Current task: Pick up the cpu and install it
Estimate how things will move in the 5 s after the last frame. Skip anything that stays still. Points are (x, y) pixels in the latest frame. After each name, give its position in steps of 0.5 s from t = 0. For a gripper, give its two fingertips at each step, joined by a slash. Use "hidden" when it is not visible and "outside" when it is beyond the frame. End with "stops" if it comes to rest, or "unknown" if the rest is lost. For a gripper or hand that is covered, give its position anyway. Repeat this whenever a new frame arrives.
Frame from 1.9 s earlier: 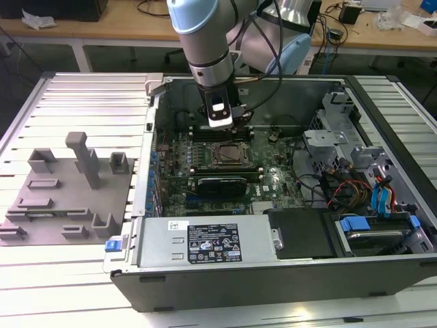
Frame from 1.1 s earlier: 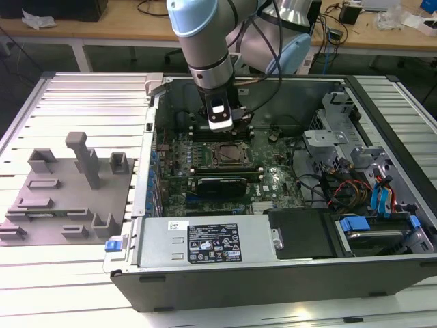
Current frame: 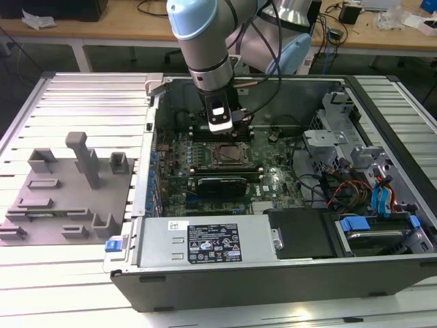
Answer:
gripper: (233, 141)/(233, 141) (233, 141)/(233, 141) (234, 141)/(234, 141) (235, 138)/(235, 138) (236, 131)/(236, 131) (237, 127)/(236, 127) (235, 129)/(234, 129) (231, 131)/(230, 131) (230, 132)/(230, 132) (230, 137)/(230, 137) (231, 146)/(231, 146)

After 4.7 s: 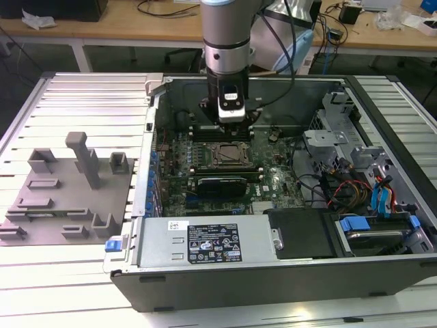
gripper: (230, 141)/(230, 141) (231, 151)/(231, 151) (231, 151)/(230, 151) (230, 151)/(230, 151) (230, 151)/(230, 151) (232, 151)/(232, 151) stops

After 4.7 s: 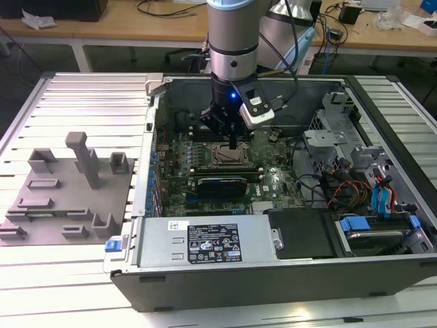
gripper: (233, 148)/(233, 148) (233, 148)/(233, 148) (234, 151)/(234, 151) (235, 159)/(235, 159) (235, 160)/(235, 160) (230, 161)/(230, 161) (221, 164)/(220, 164) (218, 164)/(218, 164) (216, 165)/(216, 165) stops

